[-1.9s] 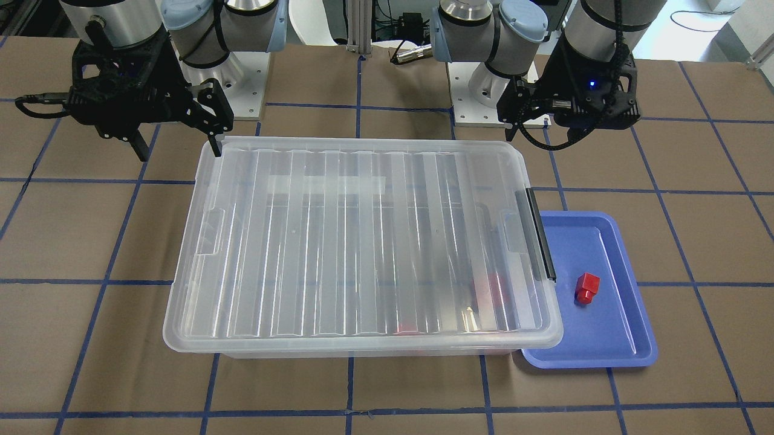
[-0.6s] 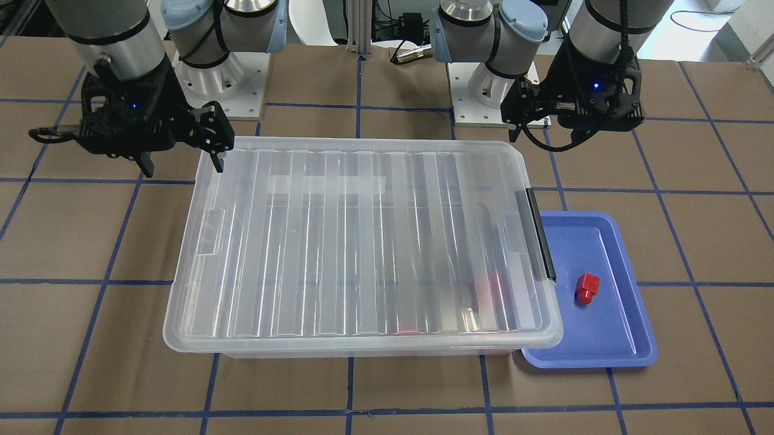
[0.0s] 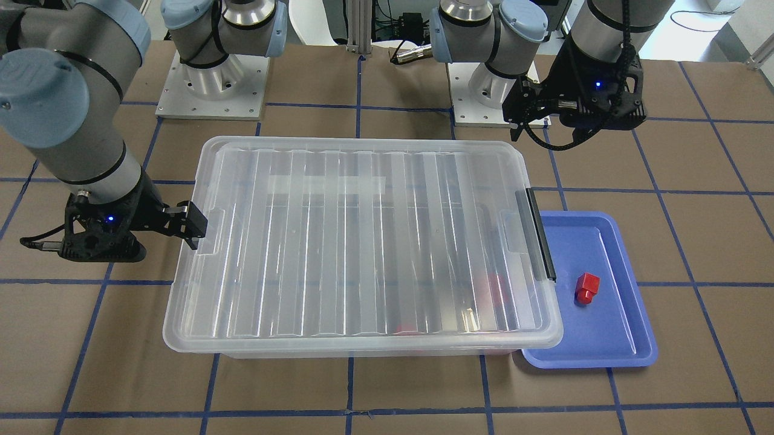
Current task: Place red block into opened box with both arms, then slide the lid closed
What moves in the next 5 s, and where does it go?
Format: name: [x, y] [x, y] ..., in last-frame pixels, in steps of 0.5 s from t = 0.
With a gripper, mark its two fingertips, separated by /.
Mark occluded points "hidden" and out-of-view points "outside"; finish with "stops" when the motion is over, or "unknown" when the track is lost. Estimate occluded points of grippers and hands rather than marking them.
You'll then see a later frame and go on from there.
clear plastic lid: [362, 242] [362, 242] [341, 241] [319, 241] [295, 240] [271, 239] [246, 238] [229, 237] stops
red block: [587, 288] [587, 288] [587, 288] [587, 288] [587, 288] [587, 288] [587, 288] [588, 289] [592, 291] [596, 294] [619, 277]
robot's left gripper: [571, 140]/[515, 137] [587, 141]/[531, 140] [654, 174]/[599, 170] [661, 222]/[609, 208] [650, 261]/[602, 244] [639, 279]/[595, 263] [623, 290]/[581, 276] [614, 297]/[574, 284] [602, 296]/[575, 286] [603, 298]/[588, 293] [640, 288]/[622, 282]
robot's right gripper: [195, 242]/[137, 242] [192, 252]/[137, 251] [186, 254]/[130, 253] [155, 256]/[99, 254] [123, 254]/[66, 250] [92, 250]/[34, 246] [68, 248]/[11, 241] [53, 245]/outside [50, 244]/outside [40, 244]/outside [11, 205]/outside

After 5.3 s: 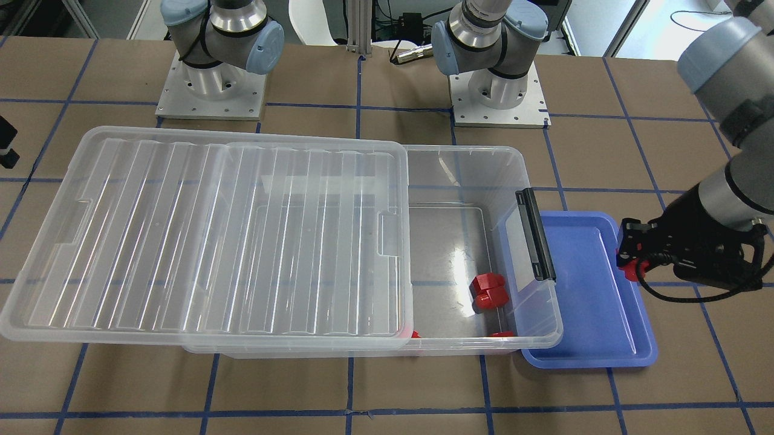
red block: [634, 266] [540, 245] [500, 245] [473, 250] [466, 259] [461, 263] [456, 266] [454, 266] stops
robot's left gripper: [638, 267]/[618, 263] [548, 239]/[527, 237] [491, 236]/[472, 234] [477, 249]/[459, 248] [470, 258]/[454, 257] [465, 262]/[449, 261] [462, 262]/[446, 261] [460, 264]/[444, 263] [460, 264]/[441, 263] [476, 264]/[434, 261] [492, 253]/[445, 249]
robot's right gripper: [11, 165]/outside [72, 147]/[3, 142] [155, 150]/[87, 145] [172, 155]/[105, 151] [172, 157]/[105, 153] [172, 156]/[105, 153] [172, 156]/[105, 153] [172, 156]/[105, 153] [172, 156]/[105, 153] [159, 157]/[90, 154] [102, 154]/[31, 154]

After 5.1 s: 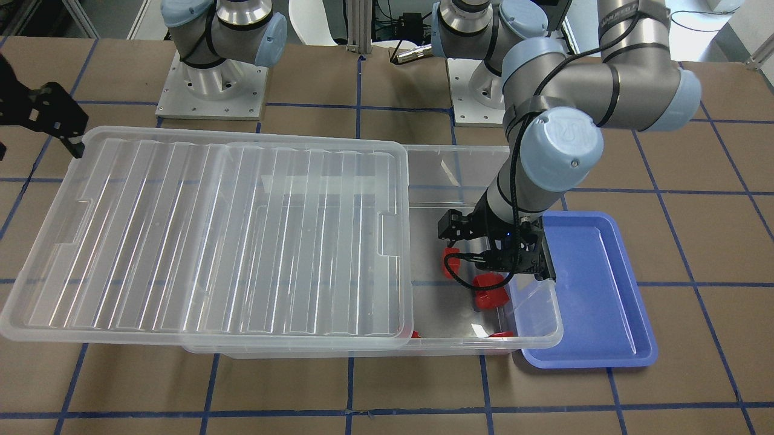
clear plastic lid: [224, 236] [224, 236] [224, 236] [224, 236] [227, 236] [257, 238] [287, 240] [311, 241] [330, 241] [350, 242] [353, 242]
robot's left gripper: [500, 245]/[451, 241] [532, 196]/[477, 193] [548, 150]/[490, 149] [553, 147]/[497, 145] [553, 140]/[498, 139] [554, 133]/[500, 133] stops
robot's right gripper: [76, 153]/[4, 154] outside outside [8, 178]/outside [35, 198]/outside [65, 209]/[13, 211] [103, 219]/[52, 216] [148, 226]/[97, 222] [169, 229]/[117, 226] [171, 229]/[119, 226] [152, 225]/[95, 221]

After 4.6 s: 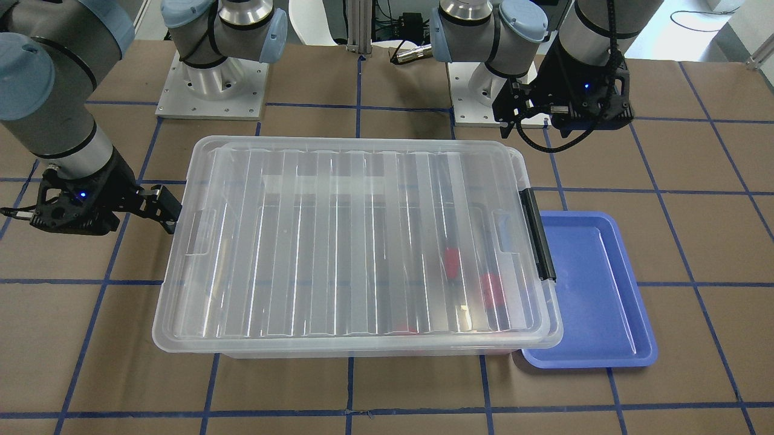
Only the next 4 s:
robot's right gripper: [170, 229]/[118, 226] [146, 219]/[87, 215] [127, 145]/[60, 141] [175, 125]/[109, 123] [208, 126]/[144, 125] stops

